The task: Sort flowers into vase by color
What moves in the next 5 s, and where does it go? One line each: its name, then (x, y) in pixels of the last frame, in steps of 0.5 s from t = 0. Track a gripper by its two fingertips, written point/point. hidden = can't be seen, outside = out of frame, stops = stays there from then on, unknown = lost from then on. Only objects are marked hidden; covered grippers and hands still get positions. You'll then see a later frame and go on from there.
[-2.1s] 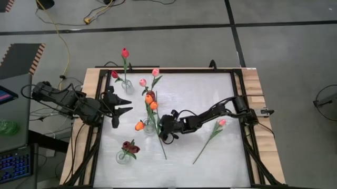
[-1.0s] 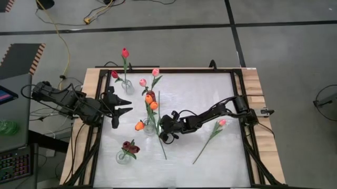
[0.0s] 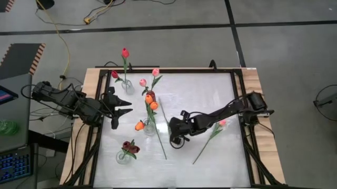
dark maroon tulip: (168, 124) (173, 124) (176, 121) (178, 119) (178, 119) (177, 119) (176, 118) (174, 116) (173, 115) stops
robot's left gripper: (132, 104)/(133, 109) (133, 103)/(134, 108) (137, 99)/(137, 105) (149, 104)/(150, 111) (165, 111)/(165, 119) (177, 118)/(176, 125) (176, 115)/(176, 122) (174, 115)/(174, 121) (174, 112)/(174, 118) stops
robot's right gripper: (172, 126)/(172, 126) (177, 125)/(177, 125) (181, 119)/(181, 119) (182, 118)/(182, 118) (182, 118)/(182, 117) (182, 118)/(182, 117) (182, 118)/(182, 117) (180, 116)/(180, 116) stops

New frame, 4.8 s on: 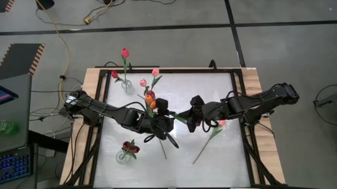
dark maroon tulip: (172, 113) (171, 115) (172, 115) (176, 115) (181, 113) (184, 109) (177, 107) (162, 109) (147, 111) (141, 113) (134, 116)
robot's left gripper: (174, 112)/(174, 117) (174, 114)/(174, 115) (175, 114)/(175, 114) (176, 114)/(176, 114) (184, 112)/(184, 112) (186, 109)/(186, 110) (177, 101)/(177, 102) (151, 100)/(151, 100) (142, 113)/(142, 113) (130, 116)/(130, 116) (128, 122)/(128, 122)
robot's right gripper: (179, 115)/(179, 115) (179, 115)/(179, 115) (178, 116)/(179, 114) (181, 116)/(182, 110) (196, 109)/(197, 102) (198, 108)/(200, 101) (200, 107)/(201, 100) (199, 107)/(201, 101) (199, 107)/(201, 101) (196, 110)/(197, 104) (179, 118)/(180, 111)

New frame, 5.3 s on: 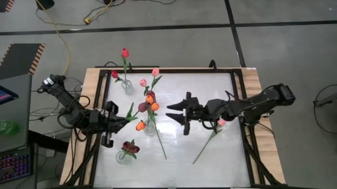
dark maroon tulip: (131, 117) (132, 115) (136, 115) (139, 113) (140, 113) (140, 113) (140, 114) (140, 115) (139, 115) stops
robot's left gripper: (129, 120)/(129, 120) (131, 117)/(131, 117) (132, 118)/(132, 118) (134, 116)/(134, 116) (134, 116)/(134, 116) (135, 116)/(135, 118) (137, 118)/(138, 122) (138, 117)/(139, 120) (139, 118)/(139, 121) stops
robot's right gripper: (166, 114)/(167, 107) (148, 115)/(149, 107) (138, 118)/(138, 109) (138, 116)/(139, 108) (138, 113)/(138, 109) (138, 110)/(138, 110) (138, 113)/(138, 113) stops

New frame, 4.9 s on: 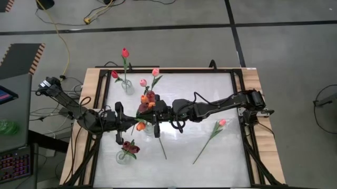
dark maroon tulip: (138, 115) (132, 115) (127, 120) (124, 130) (125, 135) (125, 135) (127, 136) (129, 141) (130, 144) stops
robot's left gripper: (139, 120)/(139, 121) (137, 118)/(137, 119) (126, 123)/(126, 124) (124, 135)/(124, 135) (124, 140)/(124, 140) (126, 140)/(126, 140) (127, 140)/(127, 140) (130, 147)/(130, 148) (130, 146)/(130, 150) (125, 140)/(125, 148) (125, 125)/(126, 132)
robot's right gripper: (137, 115)/(137, 114) (137, 116)/(137, 112) (143, 114)/(143, 106) (159, 112)/(159, 105) (167, 115)/(167, 108) (168, 116)/(168, 108) (168, 116)/(168, 108) (168, 116)/(168, 108) (168, 116)/(168, 108) (169, 117)/(169, 110) (176, 137)/(175, 130)

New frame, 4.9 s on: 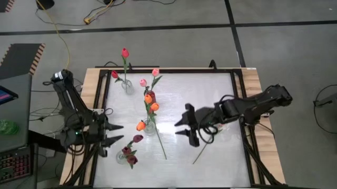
robot's left gripper: (124, 128)/(124, 136) (131, 119)/(131, 125) stops
robot's right gripper: (175, 133)/(175, 126) (170, 136)/(172, 131) (161, 140)/(163, 135) (154, 138)/(156, 132) (156, 134)/(159, 129) (157, 135)/(159, 129) (157, 136)/(159, 131) (159, 136)/(161, 131) (161, 131)/(164, 126) (163, 126)/(164, 124) (165, 125)/(165, 124)

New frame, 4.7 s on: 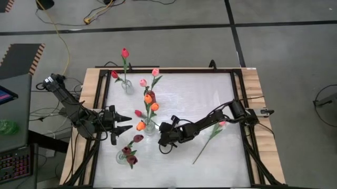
red tulip: (155, 123) (157, 123) (161, 123) (166, 125) (169, 123) (173, 121) (176, 119) (179, 112) (178, 105) (174, 100) (168, 98)
robot's left gripper: (132, 119)/(133, 126) (132, 119)/(133, 126) (132, 119)/(133, 126) (132, 120)/(133, 127) (132, 120)/(133, 127) (132, 120)/(133, 127) (132, 120)/(133, 127) (132, 120)/(133, 127) (132, 120)/(133, 126) (131, 118)/(131, 125) (131, 109)/(131, 116)
robot's right gripper: (164, 126)/(164, 125) (166, 124)/(166, 124) (168, 127)/(168, 127) (174, 129)/(174, 129) (178, 129)/(178, 129) (183, 127)/(183, 127) (187, 123)/(187, 123) (191, 118)/(191, 118) (194, 110)/(194, 110) (186, 107)/(186, 107) (183, 105)/(183, 105)

